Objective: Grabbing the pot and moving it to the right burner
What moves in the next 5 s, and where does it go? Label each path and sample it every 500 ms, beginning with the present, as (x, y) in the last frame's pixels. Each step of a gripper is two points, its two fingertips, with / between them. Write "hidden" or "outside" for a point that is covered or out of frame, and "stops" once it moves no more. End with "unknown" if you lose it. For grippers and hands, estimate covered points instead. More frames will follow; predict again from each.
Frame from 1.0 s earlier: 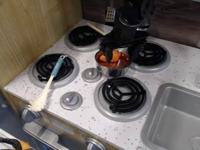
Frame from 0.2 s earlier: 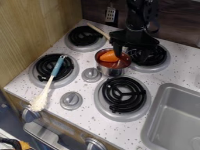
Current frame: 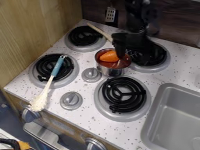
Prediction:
small steel pot: (113, 62) (113, 62) (113, 62) (113, 62) (113, 62) (112, 62) (111, 65) (113, 76) (118, 86) (121, 88) (122, 89)
orange toy carrot: (110, 56) (110, 57) (108, 57) (107, 56) (107, 56) (109, 56) (107, 59) (105, 70) (108, 81) (110, 83) (112, 84)
black robot gripper: (120, 58)/(142, 64) (116, 60)/(135, 66) (116, 63)/(134, 70) (118, 67)/(135, 74) (123, 67)/(130, 72) (125, 70)/(128, 73) (126, 70)/(129, 74) (129, 79)/(133, 82) (134, 87)/(137, 90) (134, 88)/(139, 91) (127, 79)/(141, 86)

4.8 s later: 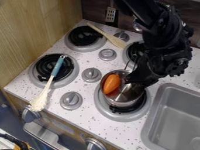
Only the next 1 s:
black robot gripper: (130, 83)/(142, 91) (123, 73)/(140, 79) (116, 62)/(138, 67)

